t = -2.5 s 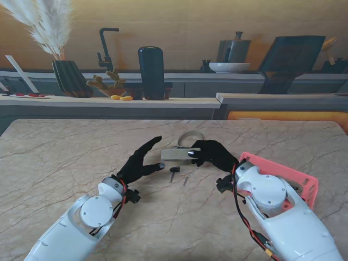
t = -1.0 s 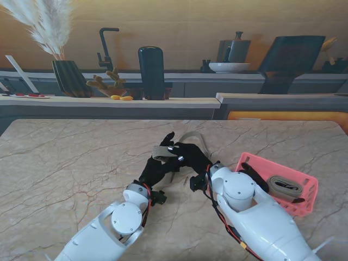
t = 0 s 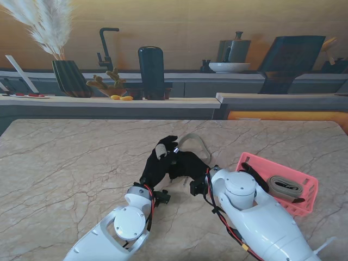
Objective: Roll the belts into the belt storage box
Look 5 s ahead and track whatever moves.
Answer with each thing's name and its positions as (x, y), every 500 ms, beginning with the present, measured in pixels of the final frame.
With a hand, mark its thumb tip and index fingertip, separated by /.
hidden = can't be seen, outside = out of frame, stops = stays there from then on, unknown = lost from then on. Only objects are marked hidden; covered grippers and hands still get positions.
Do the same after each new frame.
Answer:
gray woven belt: (182, 152) (182, 154) (181, 154) (178, 155) (178, 157) (181, 161) (180, 163) (178, 164) (177, 163) (177, 162) (180, 156)
left hand: (177, 150)/(177, 137) (176, 145)/(177, 136) (176, 146)/(179, 142) (172, 145)/(175, 143) (178, 150)/(179, 146) (185, 161)/(186, 155) (184, 164)/(186, 154) (182, 163)/(183, 154) (181, 162)/(182, 153) (180, 157)/(180, 147) (180, 159)/(177, 147)
right hand: (167, 158)/(171, 153) (166, 162)/(169, 157) (166, 164)/(170, 159) (175, 164)/(178, 160) (190, 163)/(188, 151) (193, 164)/(184, 142) (181, 165)/(170, 146) (178, 165)/(166, 150) (175, 167)/(163, 151) (175, 162)/(165, 150) (177, 149)/(174, 140)

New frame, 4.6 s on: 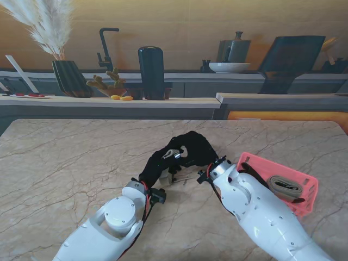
gray woven belt: (177, 162) (181, 156) (183, 155) (184, 154) (184, 156) (184, 155) (185, 149) (185, 148) (184, 149) stops
left hand: (179, 156)/(179, 146) (180, 159)/(177, 147) (181, 158)/(177, 148) (183, 159)/(177, 148) (182, 160)/(177, 148) (182, 161)/(178, 148) (184, 158)/(183, 147) (186, 158)/(189, 150) (187, 155)/(189, 149) (184, 152)/(186, 147) (181, 151)/(182, 146)
right hand: (175, 162)/(166, 150) (178, 149)/(175, 140) (181, 152)/(177, 142) (182, 156)/(176, 141) (181, 157)/(177, 142) (179, 152)/(178, 141) (183, 139)/(181, 129) (180, 134)/(178, 124) (178, 135)/(175, 125) (181, 137)/(179, 126) (182, 138)/(180, 129)

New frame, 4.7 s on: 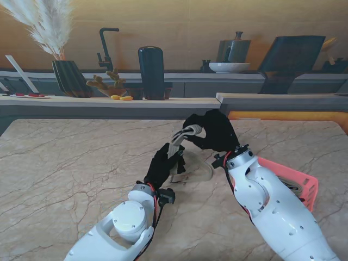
gray woven belt: (185, 150) (184, 151) (180, 152) (173, 151) (170, 151) (168, 152) (169, 152) (171, 152) stops
left hand: (182, 152)/(183, 147) (181, 149)/(182, 145) (179, 150)/(176, 143) (175, 148)/(165, 137) (173, 149)/(161, 134) (173, 151)/(165, 135) (175, 150)/(170, 135) (179, 147)/(174, 136) (181, 145)/(177, 136) (178, 140)/(177, 137) (178, 141)/(178, 137)
right hand: (185, 137)/(183, 127) (180, 139)/(177, 130) (174, 142)/(171, 132) (169, 149)/(164, 137) (168, 155)/(161, 141) (171, 169)/(163, 144) (177, 171)/(170, 147) (185, 166)/(180, 149) (191, 163)/(188, 151) (177, 167)/(178, 149) (179, 166)/(178, 155)

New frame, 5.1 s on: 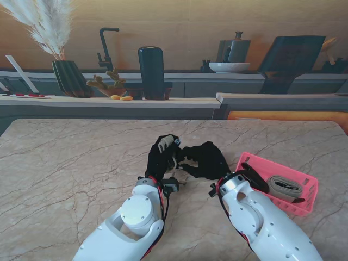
gray woven belt: (173, 153) (179, 159) (181, 161) (180, 162) (179, 163) (178, 163) (178, 162) (178, 159) (176, 162) stops
left hand: (178, 141)/(178, 138) (188, 155)/(188, 150) (190, 163)/(185, 147) (189, 165)/(186, 145) (188, 165)/(187, 144) (188, 163)/(185, 141) (186, 158)/(182, 138) (180, 154)/(179, 139) (175, 152)/(173, 146) (178, 150)/(172, 147) (172, 148)/(175, 148)
right hand: (180, 166)/(178, 156) (197, 162)/(191, 150) (190, 162)/(179, 147) (186, 162)/(175, 148) (182, 164)/(173, 150) (180, 168)/(171, 151) (180, 165)/(173, 150) (177, 158)/(168, 145) (176, 161)/(166, 147) (172, 166)/(165, 148) (169, 168)/(166, 149)

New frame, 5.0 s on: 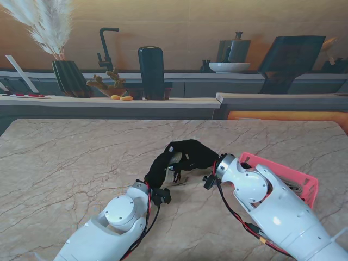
gray woven belt: (177, 164) (180, 164) (184, 158) (190, 151) (191, 150) (192, 150) (192, 150) (191, 151) (188, 151) (184, 153) (182, 154)
left hand: (172, 148)/(176, 148) (170, 142)/(177, 146) (172, 140)/(179, 143) (177, 152)/(182, 141) (180, 153)/(180, 143) (184, 155)/(179, 145) (183, 155)/(179, 145) (183, 155)/(180, 146) (181, 151)/(182, 147) (172, 142)/(186, 148) (173, 144)/(179, 144)
right hand: (169, 168)/(166, 150) (175, 166)/(170, 147) (179, 160)/(173, 140) (186, 147)/(181, 136) (189, 144)/(185, 132) (193, 140)/(189, 127) (195, 139)/(191, 127) (194, 138)/(190, 127) (188, 138)/(184, 126) (179, 138)/(175, 127) (178, 147)/(171, 134)

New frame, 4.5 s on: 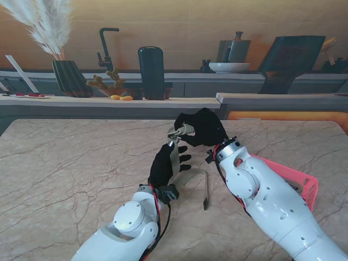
gray woven belt: (184, 153) (182, 155) (181, 156) (180, 158) (180, 157) (179, 158) (180, 158) (180, 158) (181, 159) stops
left hand: (172, 142)/(186, 148) (173, 144)/(179, 143) (174, 146)/(171, 139) (176, 147)/(165, 135) (177, 148)/(166, 135) (178, 147)/(166, 136) (180, 148)/(167, 135) (182, 149)/(168, 134) (186, 154)/(178, 134) (188, 157)/(182, 133) (186, 157)/(184, 130)
right hand: (179, 138)/(175, 127) (178, 148)/(171, 135) (176, 158)/(167, 142) (176, 167)/(164, 148) (178, 170)/(165, 146) (177, 170)/(165, 145) (178, 167)/(170, 145) (180, 165)/(174, 146) (192, 154)/(191, 139) (185, 155)/(192, 145) (175, 150)/(184, 129)

